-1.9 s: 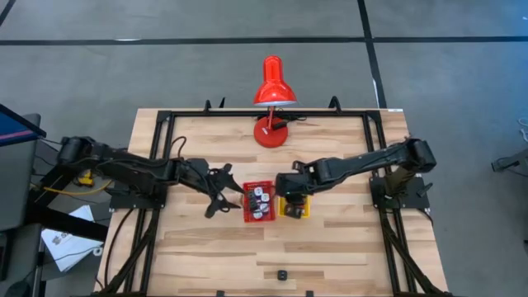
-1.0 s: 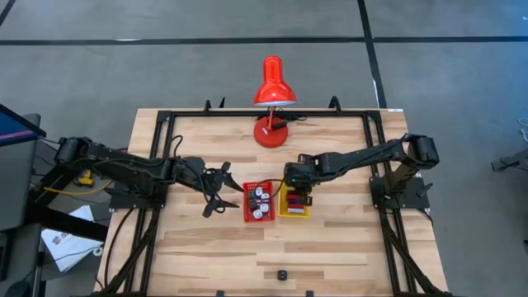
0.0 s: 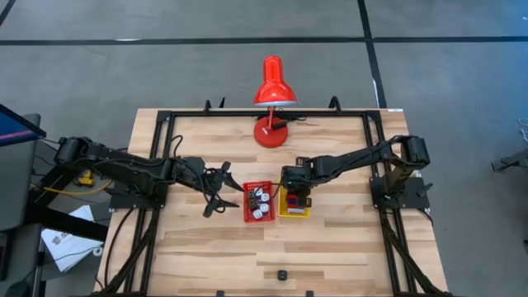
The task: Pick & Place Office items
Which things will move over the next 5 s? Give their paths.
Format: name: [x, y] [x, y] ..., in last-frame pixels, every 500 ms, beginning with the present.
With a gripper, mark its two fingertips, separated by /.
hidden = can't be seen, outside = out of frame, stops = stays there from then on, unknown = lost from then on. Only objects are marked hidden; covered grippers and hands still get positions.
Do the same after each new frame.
black die: [282, 275] [282, 275] [282, 275] [282, 275] [282, 275] [282, 275] [282, 274] [274, 263] [261, 244] [248, 225] [250, 229]
robot's left gripper: [245, 192]/[240, 206] [245, 192]/[240, 206] [245, 192]/[240, 206] [245, 192]/[240, 206] [245, 192]/[240, 206] [245, 192]/[240, 206] [245, 192]/[240, 206] [245, 192]/[240, 206] [241, 211]/[232, 225] [246, 215]/[237, 229] [253, 221]/[243, 233]
robot's right gripper: [296, 187]/[296, 183] [293, 185]/[293, 181] [290, 213]/[291, 201] [285, 266]/[284, 243] [288, 283]/[288, 262] [282, 285]/[286, 266] [279, 278]/[282, 263] [280, 273]/[281, 264] [260, 253]/[260, 246] [250, 234]/[249, 228] [250, 235]/[249, 230]

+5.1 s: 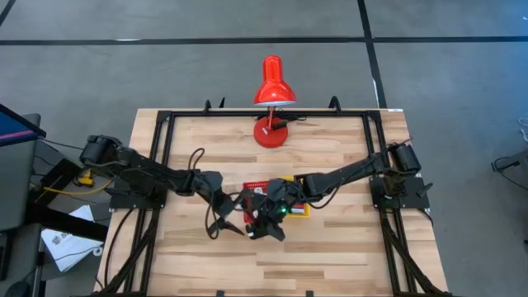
black die: [250, 229] [249, 228] [249, 228] [249, 229] [248, 230] [252, 224] [255, 218] [258, 213] [256, 211] [255, 210] [254, 206]
robot's left gripper: [255, 222]/[245, 235] [257, 227]/[245, 239] [257, 226]/[246, 238] [255, 229]/[248, 236] [254, 229]/[248, 236] [253, 230]/[247, 236] [259, 213]/[255, 220] [255, 205]/[253, 213] [253, 202]/[251, 209] [253, 201]/[252, 208] [253, 197]/[251, 204]
robot's right gripper: [251, 235]/[250, 229] [252, 236]/[251, 230] [252, 236]/[251, 230] [251, 237]/[250, 231] [251, 237]/[250, 230] [251, 237]/[248, 226] [276, 228]/[275, 214] [289, 199]/[293, 188] [285, 195]/[290, 184] stops

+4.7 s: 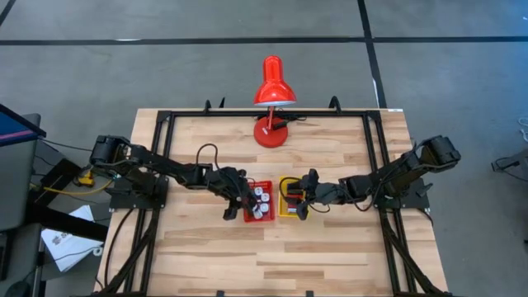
robot's left gripper: [254, 199]/[252, 207] [253, 195]/[251, 202] [252, 194]/[250, 203] [252, 194]/[251, 203] [252, 196]/[251, 205] [254, 189]/[252, 199] [227, 159]/[227, 169] [212, 160]/[213, 169] [211, 158]/[211, 168] [204, 151]/[207, 160] [206, 152]/[208, 161]
robot's right gripper: [283, 197]/[287, 186] [283, 197]/[287, 186] [283, 198]/[287, 186] [283, 198]/[287, 186] [283, 198]/[287, 186] [284, 198]/[288, 185] [302, 173]/[307, 160] [318, 168]/[322, 156] [323, 168]/[326, 156] [331, 164]/[333, 152] [331, 157]/[336, 145]

